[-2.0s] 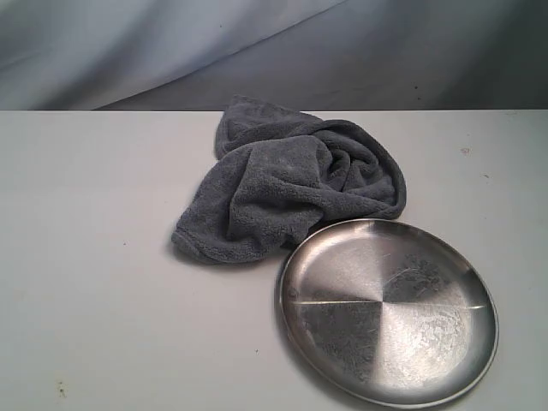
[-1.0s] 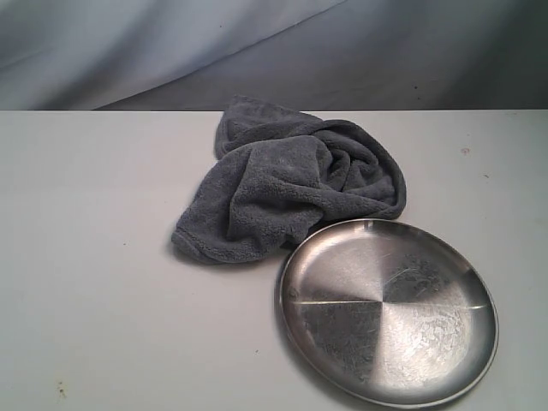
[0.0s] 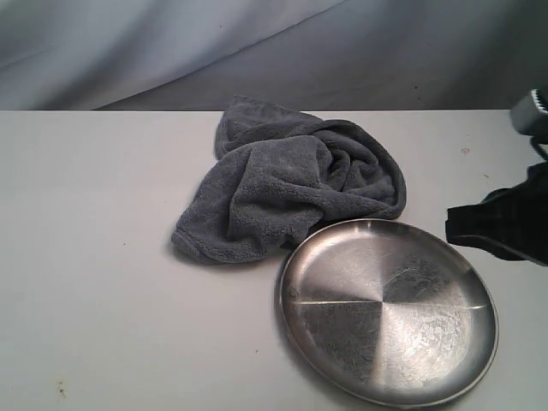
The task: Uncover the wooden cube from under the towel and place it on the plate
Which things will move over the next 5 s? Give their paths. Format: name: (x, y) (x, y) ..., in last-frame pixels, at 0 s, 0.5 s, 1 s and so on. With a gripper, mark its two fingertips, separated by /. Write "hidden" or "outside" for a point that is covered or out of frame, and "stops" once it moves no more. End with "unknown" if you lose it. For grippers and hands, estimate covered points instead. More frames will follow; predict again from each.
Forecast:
robot's right gripper: (452, 231)/(452, 231) (371, 235)/(371, 235) (335, 241)/(335, 241) (326, 212)/(326, 212) (333, 145)/(333, 145) (320, 133)/(320, 133) (249, 119)/(249, 119) (208, 187)/(208, 187) (215, 259)/(215, 259) (317, 273)/(317, 273) (411, 219)/(411, 219)

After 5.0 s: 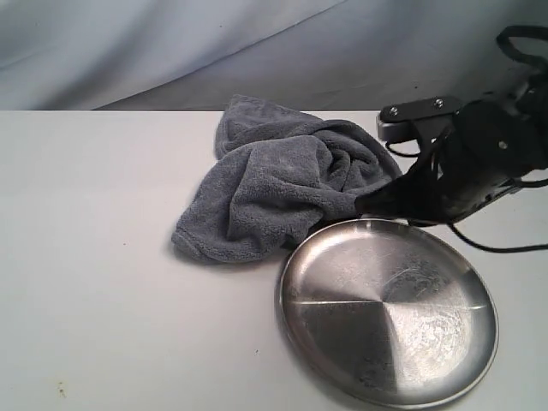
robot's right gripper: (411, 219)/(411, 219) (378, 121)/(378, 121) (278, 103)/(278, 103) (217, 186)/(217, 186) (246, 264)/(246, 264) (360, 223)/(360, 223) (346, 211)/(346, 211) (335, 159)/(371, 164) (262, 173)/(311, 174) (260, 210)/(310, 206) (287, 212)/(293, 212)

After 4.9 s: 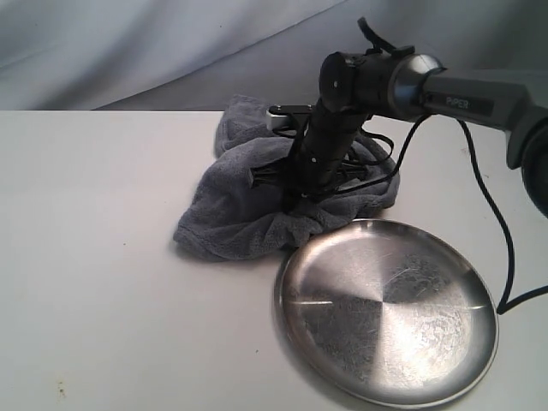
grey towel: (285, 182) (285, 178) (289, 158) (298, 134) (318, 108) (334, 121) (340, 148) (342, 158) stops
robot's right gripper: (283, 212)/(297, 211) (286, 186)/(291, 186) (286, 127)/(292, 127) (290, 83)/(296, 83) (340, 52)/(346, 52) (358, 69)/(364, 70) (356, 122)/(361, 122) (353, 146)/(358, 145) (329, 143)/(383, 141) (336, 90)/(400, 88) (307, 101)/(318, 100)

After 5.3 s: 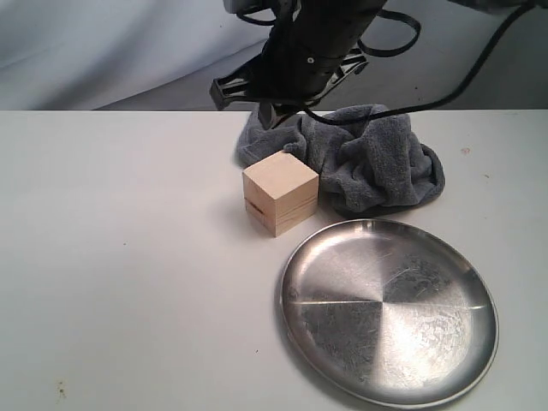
wooden cube: (281, 193) (281, 193) (281, 193) (281, 193) (281, 193) (280, 195) (278, 166) (309, 183) (348, 218) (382, 268) (384, 280)
robot's right gripper: (266, 122)/(266, 122) (239, 149)/(292, 123) (249, 187)/(306, 157) (251, 193)/(302, 164) (250, 201)/(301, 172) (255, 205)/(300, 182) (251, 171)/(301, 150) (254, 161)/(311, 147) (314, 214)/(378, 204) (346, 265)/(414, 262) (346, 276)/(413, 276)

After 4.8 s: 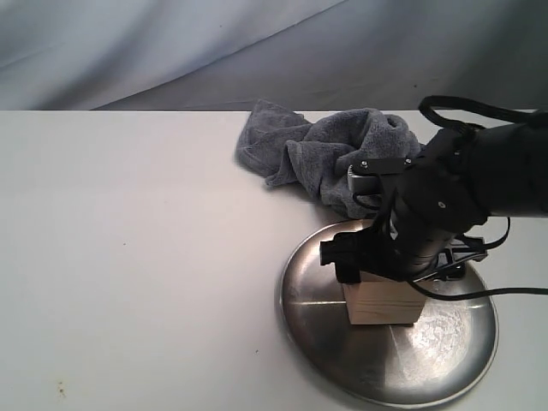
robot's right gripper: (349, 277)/(416, 276) (345, 275)/(412, 275) (346, 276)/(413, 277) (349, 280)/(430, 282) (360, 234)/(447, 237) (412, 205)/(428, 206) (485, 228)/(485, 228) outside outside outside outside

